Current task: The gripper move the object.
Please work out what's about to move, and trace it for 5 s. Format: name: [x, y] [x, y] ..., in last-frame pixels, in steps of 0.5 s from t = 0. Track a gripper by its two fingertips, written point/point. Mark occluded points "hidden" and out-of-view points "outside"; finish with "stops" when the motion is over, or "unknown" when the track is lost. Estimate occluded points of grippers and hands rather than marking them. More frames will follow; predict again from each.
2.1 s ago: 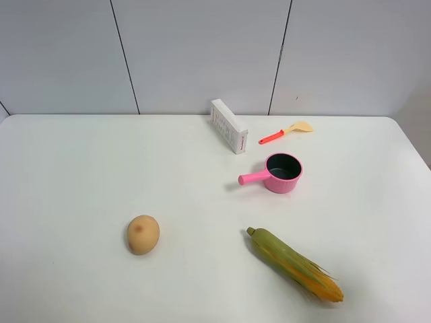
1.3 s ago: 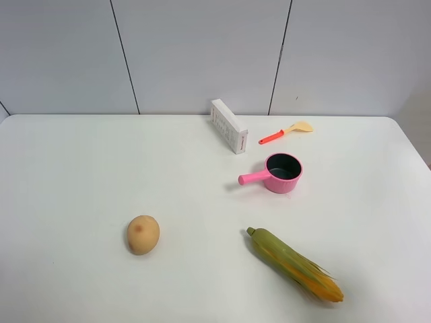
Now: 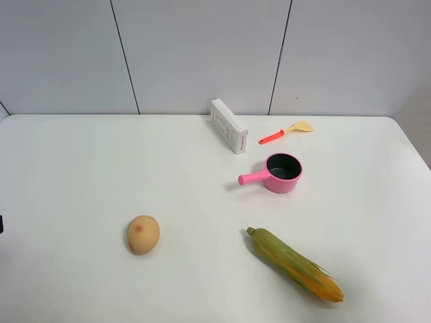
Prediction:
black robot gripper: outside outside outside [73, 178]/[74, 172] [134, 173]/[136, 167] [153, 202]/[155, 197] [149, 226]/[151, 220] [151, 236]/[146, 222] [158, 238]/[146, 219] [165, 239]/[147, 216] [167, 242]/[146, 216]

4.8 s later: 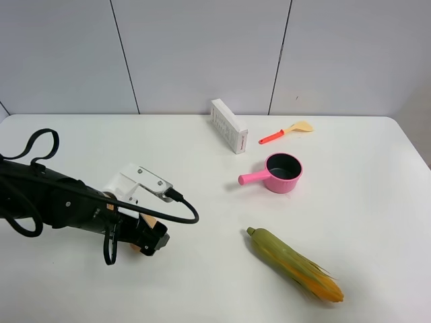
tan potato: [143, 235] [144, 235] [144, 224] [138, 184] [131, 145] [151, 126] [222, 133] [274, 135] [285, 128] [284, 128] [282, 137]
black robot gripper: [168, 240]/[146, 215] [165, 242]/[145, 218] [156, 227]/[139, 213] [148, 187]/[132, 174] [140, 147]/[124, 136] [157, 129]/[142, 118] [226, 137]/[214, 124] [277, 139]/[266, 126] [289, 132]/[277, 121] [289, 130]/[276, 121] [288, 139]/[274, 131]

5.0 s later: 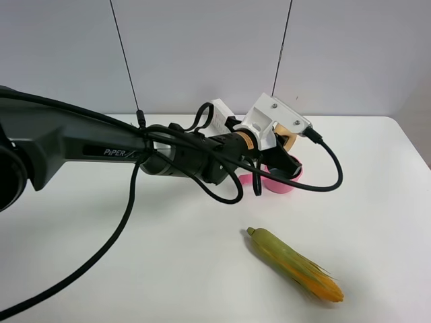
tan potato: [282, 137] [284, 148] [287, 153] [286, 160] [286, 163] [286, 167] stops
black robot gripper: [288, 139]/[274, 131] [289, 151]/[277, 141] [291, 157]/[279, 146] [297, 163]/[274, 143] [289, 169]/[266, 146] [275, 171]/[254, 146] [215, 143]/[201, 127] [97, 65]/[90, 51] outside outside outside

